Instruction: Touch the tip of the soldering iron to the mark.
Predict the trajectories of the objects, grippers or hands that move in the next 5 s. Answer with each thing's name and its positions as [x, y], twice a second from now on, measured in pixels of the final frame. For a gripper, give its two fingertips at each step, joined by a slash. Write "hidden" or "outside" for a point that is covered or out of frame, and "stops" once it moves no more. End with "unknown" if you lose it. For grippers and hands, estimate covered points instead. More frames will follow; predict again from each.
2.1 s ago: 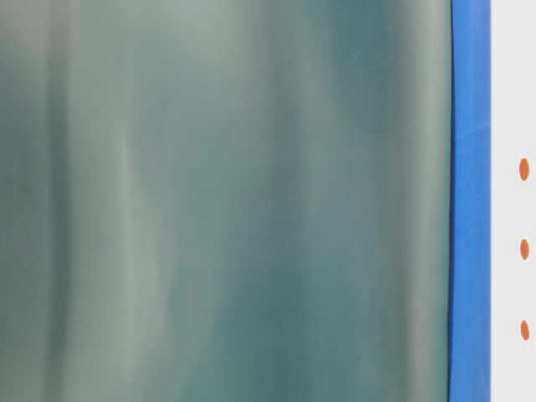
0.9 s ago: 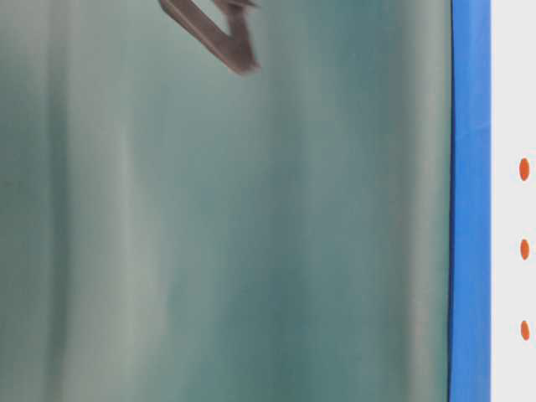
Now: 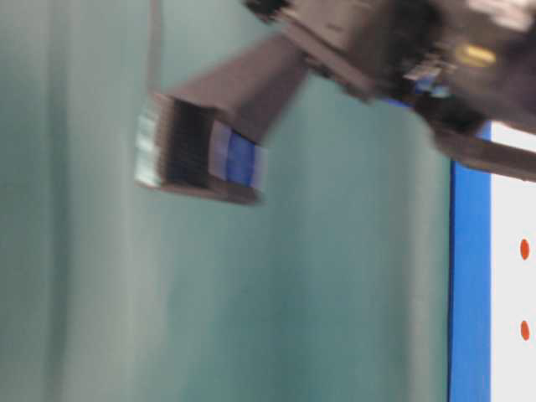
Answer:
red-handled soldering iron: hidden hidden hidden hidden hidden [448, 218] [386, 211] [360, 191] [366, 169] [373, 148] [372, 134]
black robot gripper: [534, 151]/[534, 186] outside outside outside outside [489, 172]/[471, 179] [414, 178]/[404, 181] [381, 168]/[374, 171] [386, 146]/[379, 150] [391, 124]/[384, 129] [389, 108]/[382, 114]

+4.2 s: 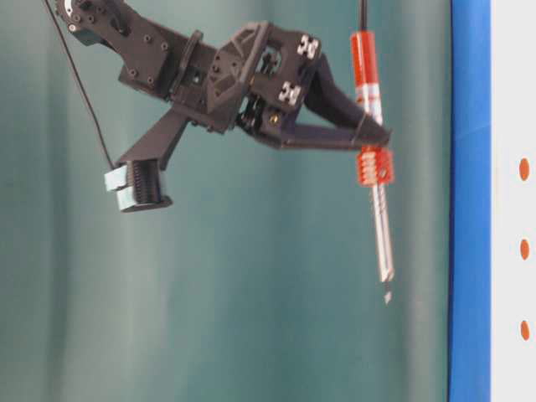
red-handled soldering iron: [374, 157] [372, 142] [371, 128] [375, 120] [399, 139] [451, 176] [487, 196] [488, 195] [490, 193] [446, 193] [402, 193]
black robot gripper: [392, 133]/[385, 138] [390, 117]/[383, 123] [388, 102]/[382, 107] [391, 94]/[385, 99] [414, 112]/[408, 118] [465, 151]/[459, 156] [503, 169]/[497, 173] [503, 168]/[498, 172] [506, 166]/[500, 170] [461, 168]/[455, 172] [417, 169]/[411, 173]

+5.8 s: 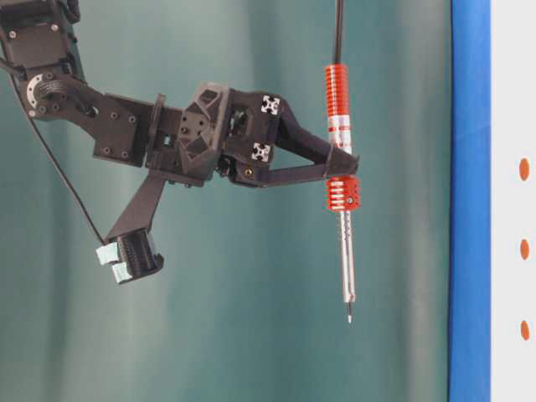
red-handled soldering iron: [343, 184] [359, 108] [382, 105] [449, 107] [475, 110] [486, 111] [487, 111] [487, 111] [487, 112] [422, 119] [352, 126]
black robot gripper: [359, 159]/[353, 163] [374, 82]/[368, 87] [396, 79]/[390, 84] [461, 79]/[455, 85] [490, 82]/[484, 87] [500, 83]/[495, 88] [502, 83]/[497, 88] [502, 83]/[497, 88] [503, 84]/[497, 89] [437, 92]/[431, 97] [366, 101]/[360, 106]

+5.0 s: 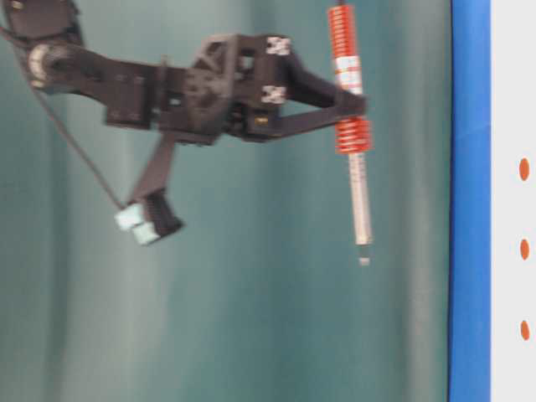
red-handled soldering iron: [353, 126] [329, 118] [329, 34] [331, 9] [338, 12] [398, 35] [467, 38] [481, 33] [484, 32] [487, 31] [474, 31]
black robot gripper: [367, 101]/[361, 106] [344, 94]/[338, 99] [345, 19]/[339, 20] [346, 0]/[340, 0] [353, 0]/[347, 0] [410, 8]/[405, 13] [479, 10]/[473, 15] [496, 6]/[490, 11] [499, 5]/[493, 10] [502, 4]/[496, 9] [490, 4]/[484, 9]

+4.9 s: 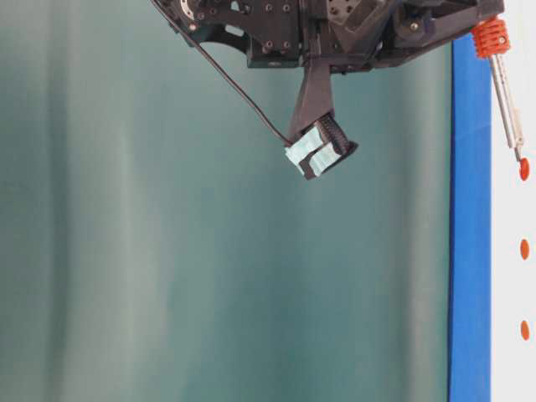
red-handled soldering iron: [488, 29] [433, 36] [373, 38] [355, 28] [380, 9] [409, 0] [434, 43] [442, 144] hidden hidden hidden
black robot gripper: [504, 2]/[498, 7] [447, 10]/[441, 15] [388, 12]/[382, 17] [372, 4]/[366, 6] outside outside [480, 22]/[466, 33] [480, 97]/[466, 106] outside outside outside

